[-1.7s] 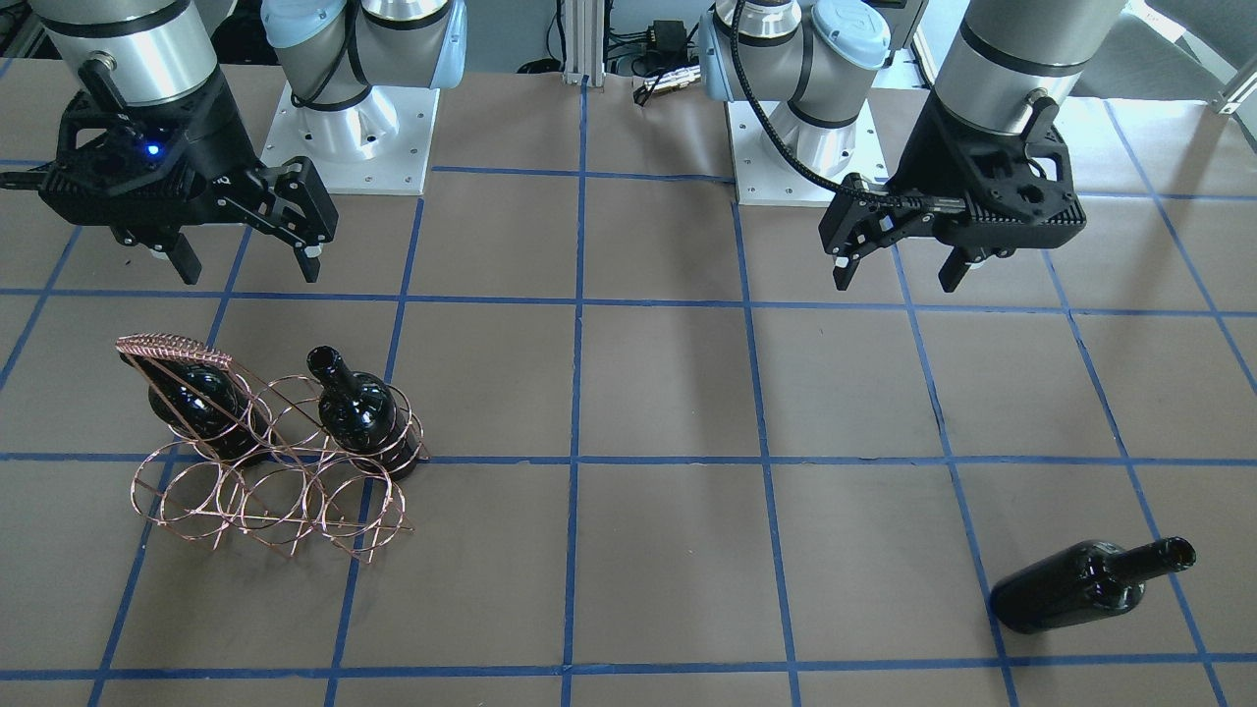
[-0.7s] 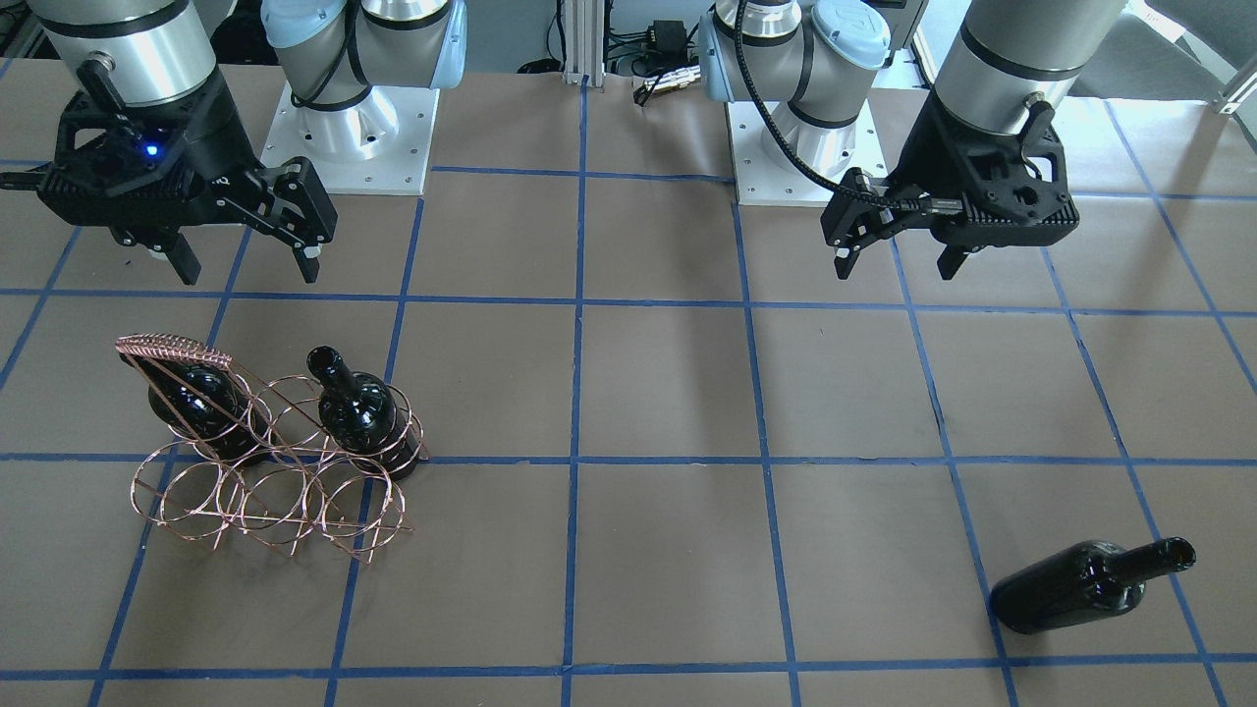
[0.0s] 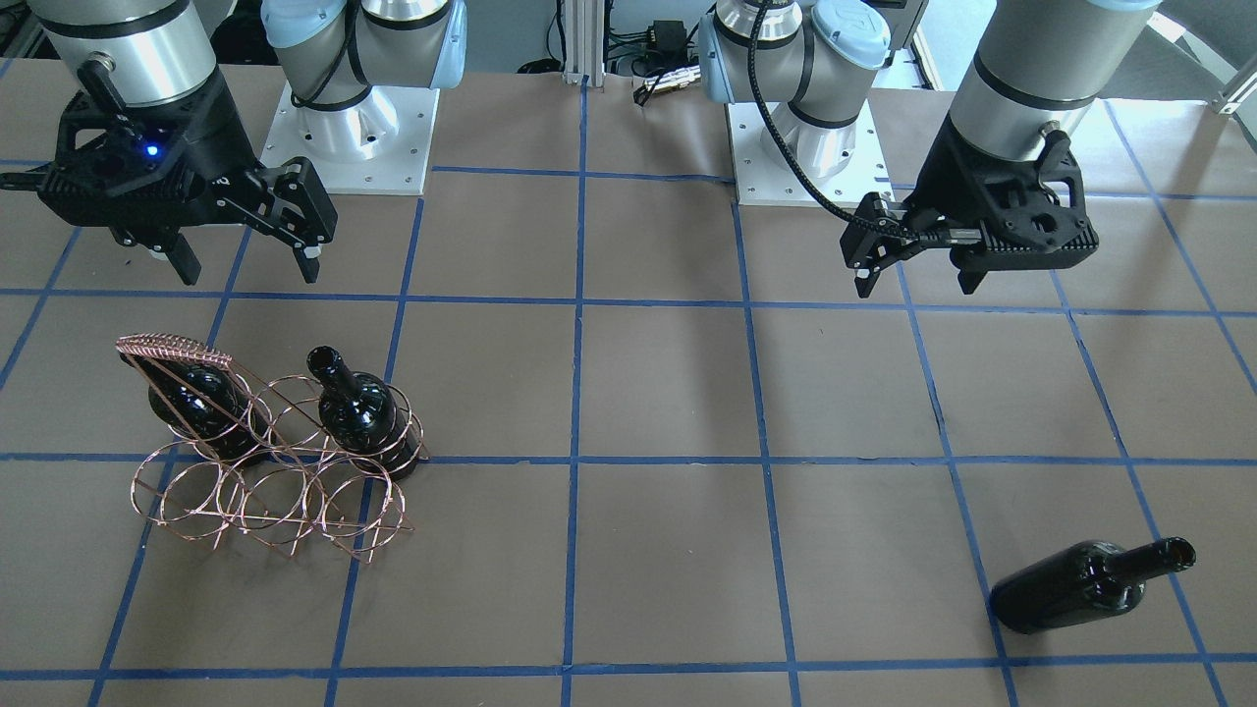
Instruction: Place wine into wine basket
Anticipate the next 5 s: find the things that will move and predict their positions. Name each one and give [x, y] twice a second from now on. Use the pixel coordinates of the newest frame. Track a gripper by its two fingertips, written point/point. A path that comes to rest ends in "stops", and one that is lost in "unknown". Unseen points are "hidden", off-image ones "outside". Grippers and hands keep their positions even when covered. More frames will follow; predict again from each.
dark wine bottle: [1084, 585] [1084, 585] [1084, 585] [1084, 585] [1084, 585] [1084, 585] [1085, 581] [1085, 571] [1086, 561] [1028, 527] [888, 458]
robot's left gripper: [959, 287]/[865, 291] [1015, 320]/[922, 325] [1148, 391]/[1051, 394] [1222, 468]/[1118, 460] [1227, 534]/[1126, 524] [1203, 568]/[1111, 558] [1182, 574]/[1107, 565] [1160, 574]/[1115, 568] [1159, 560]/[1126, 556] [1084, 494]/[1050, 491] [891, 410]/[859, 407]

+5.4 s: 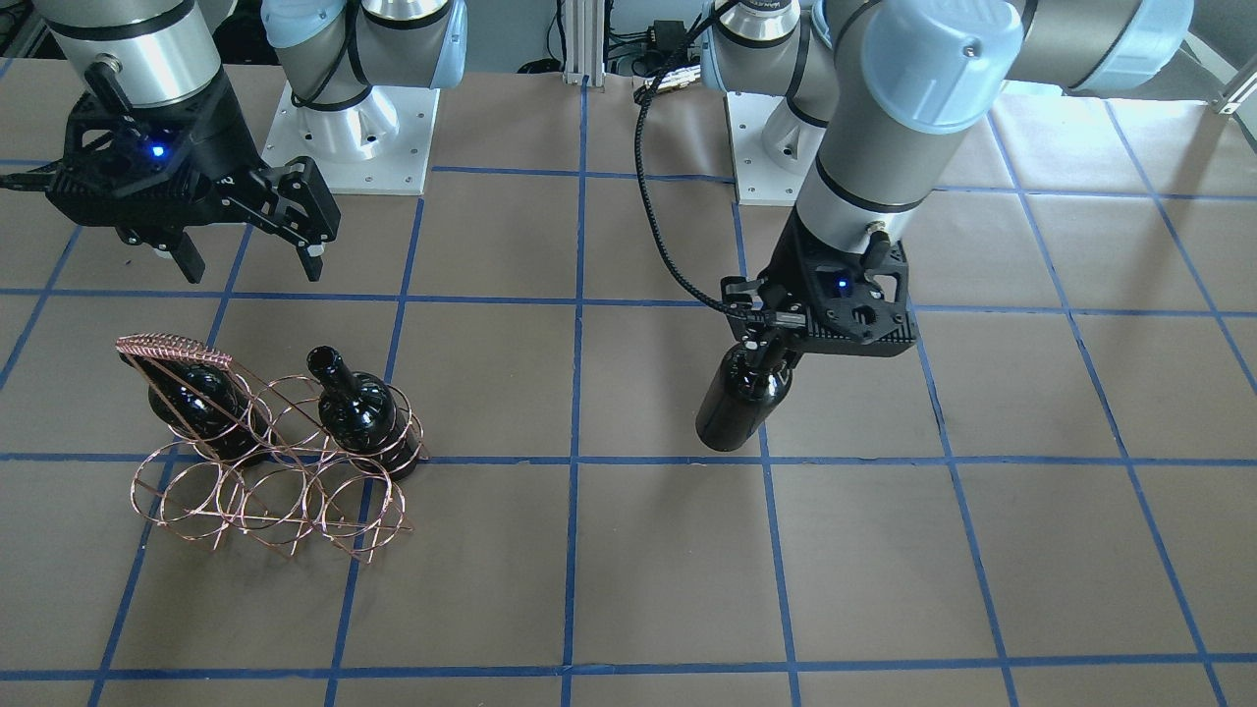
dark wine bottle: [746, 391] [701, 387] [655, 383] [629, 383] [623, 386] [616, 389] stops
robot's left gripper: [789, 362]/[758, 361] [707, 357]/[677, 355] [663, 347]/[633, 345] [653, 349]/[623, 347] [643, 359]/[614, 356] [654, 353]/[589, 349] [718, 342]/[622, 341] [912, 385]/[811, 388] [1027, 393]/[927, 398] [1048, 360]/[948, 368] [1051, 325]/[953, 337]
robot's right gripper: [313, 277]/[203, 278] [313, 277]/[203, 278] [312, 277]/[203, 278] [312, 277]/[203, 278] [312, 276]/[202, 277] [311, 275]/[201, 276] [330, 260]/[219, 262] [456, 250]/[350, 246] [621, 292]/[526, 282] [670, 344]/[580, 332] [639, 358]/[555, 347]

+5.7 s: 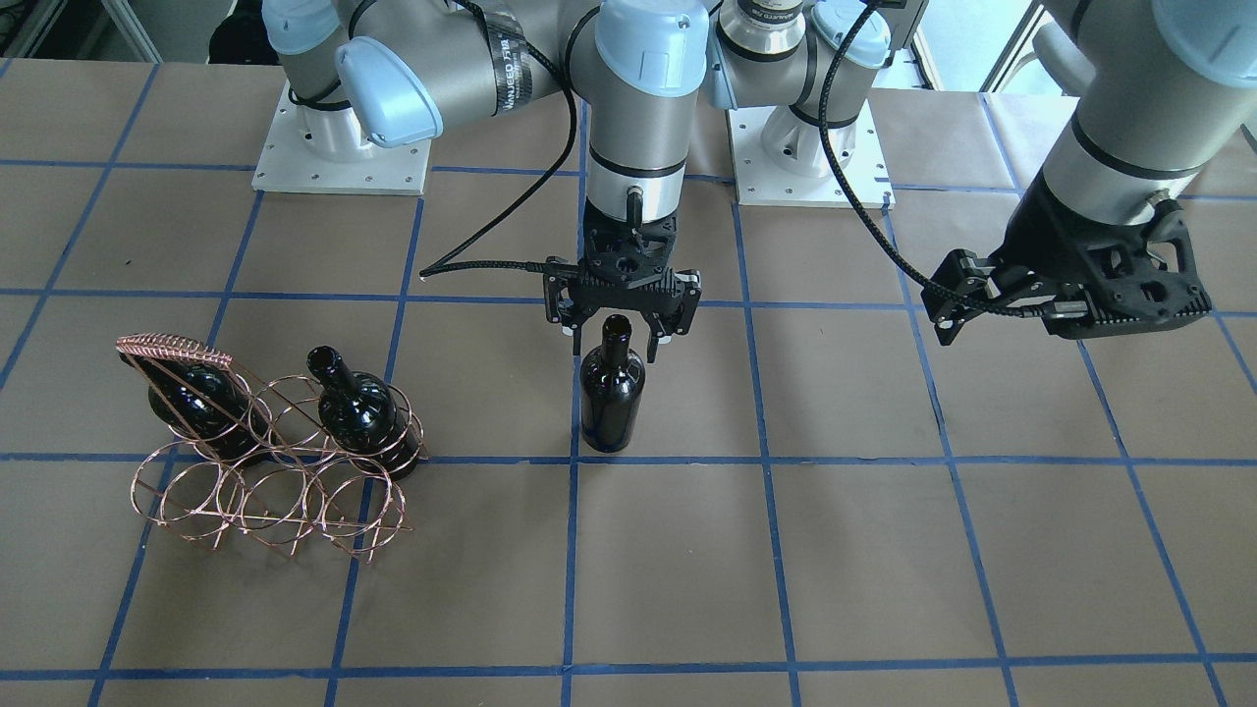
dark wine bottle: [613, 391] [585, 366] [557, 342] [530, 317] [406, 290] [280, 264] [243, 310] [240, 326] [243, 337] [247, 348] [251, 358]
robot's left gripper: [1043, 326]/[945, 336] [1038, 326]/[941, 336] [1037, 326]/[940, 337] [1035, 326]/[938, 336] [971, 320]/[872, 323] [885, 290]/[787, 279] [878, 276]/[783, 264] [891, 264]/[797, 256] stops
robot's right gripper: [648, 359]/[576, 352] [634, 359]/[591, 354] [633, 350]/[603, 348] [550, 283]/[518, 279] [409, 213]/[373, 207] [270, 206]/[231, 198] [216, 250]/[177, 243] [216, 276]/[176, 271] [229, 298]/[190, 296] [229, 307]/[189, 306] [222, 309]/[182, 309]

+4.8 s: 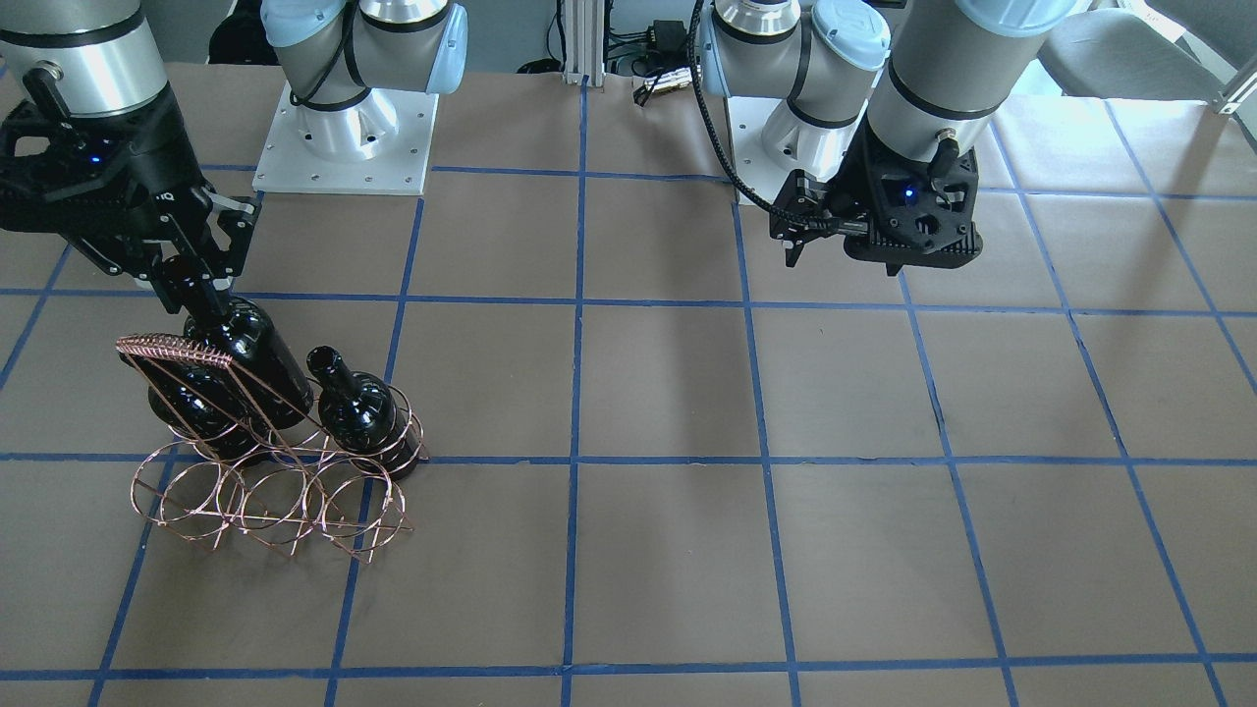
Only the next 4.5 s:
dark wine bottle: [249, 355] [255, 365] [262, 374] [267, 381] [272, 388] [276, 396] [280, 403] stops
robot's right gripper: [220, 309]/[180, 308] [229, 316]/[189, 316] [230, 332]/[191, 332] [239, 341]/[200, 342] [252, 353]/[216, 355] [263, 371]/[228, 373] [267, 382]/[233, 384] [269, 383]/[223, 386] [269, 338]/[158, 339] [339, 226]/[229, 219]

